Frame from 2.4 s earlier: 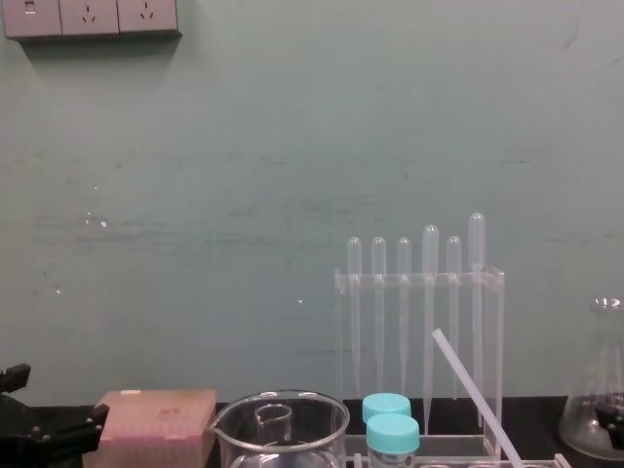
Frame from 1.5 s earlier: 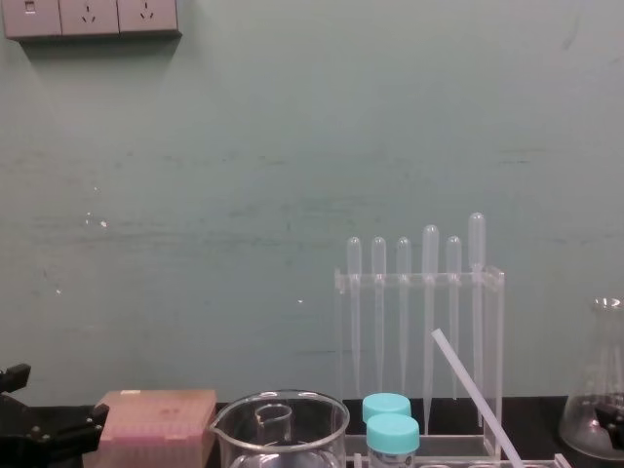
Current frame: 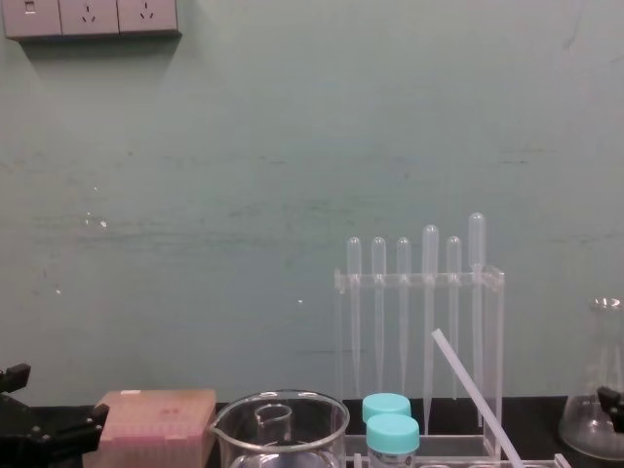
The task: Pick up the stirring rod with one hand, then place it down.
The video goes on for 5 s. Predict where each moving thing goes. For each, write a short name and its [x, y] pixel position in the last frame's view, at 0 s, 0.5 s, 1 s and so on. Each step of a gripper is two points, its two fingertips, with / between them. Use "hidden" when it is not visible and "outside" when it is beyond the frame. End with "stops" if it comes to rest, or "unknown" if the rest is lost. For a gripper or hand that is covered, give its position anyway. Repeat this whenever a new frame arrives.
white plastic stirring rod: [509, 449] [509, 449] [509, 449] [509, 449] [509, 449] [509, 449] [509, 449] [509, 412] [512, 275] [528, 292] [530, 304]
right gripper: [601, 397]/[622, 359] [560, 343]/[622, 296] [466, 339]/[530, 275] [434, 369]/[491, 314] [421, 403]/[472, 365] [427, 395]/[463, 366] [443, 385]/[457, 373] [453, 343]/[466, 337] [477, 199]/[488, 190] [495, 213]/[506, 204] [497, 225]/[507, 215]

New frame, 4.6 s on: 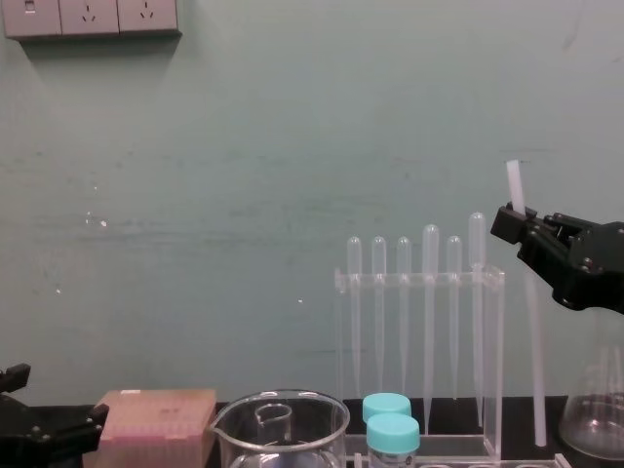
white plastic stirring rod: [531, 303] [529, 304] [528, 303] [528, 303] [528, 303] [528, 303] [528, 303] [528, 303] [528, 307] [530, 328] [522, 362]
right gripper: [498, 223]/[509, 214] [496, 225]/[507, 215] [495, 224]/[506, 214] [495, 224]/[506, 214] [495, 224]/[506, 214] [495, 224]/[506, 214] [495, 224]/[506, 214] [495, 224]/[506, 214] [494, 228]/[504, 218] [491, 252]/[502, 243] [480, 287]/[491, 278]

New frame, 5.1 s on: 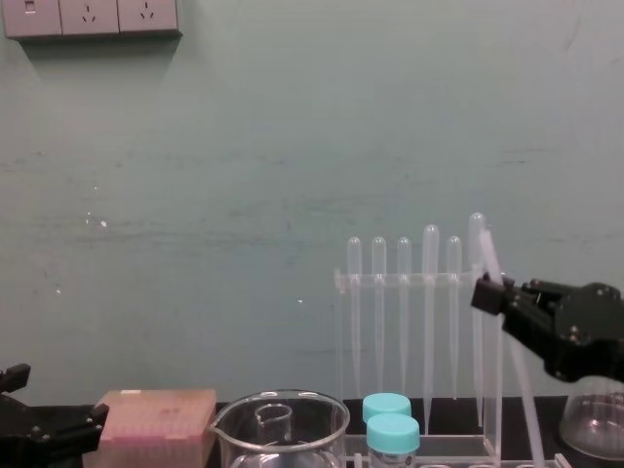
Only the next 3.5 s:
white plastic stirring rod: [520, 369] [508, 421] [507, 435] [507, 447] stops
right gripper: [478, 294]/[488, 286] [459, 351]/[470, 342] [455, 355]/[467, 343] [450, 358]/[466, 341] [438, 357]/[473, 323] [499, 249]/[553, 220] [597, 417]/[622, 392] [594, 401]/[622, 377]

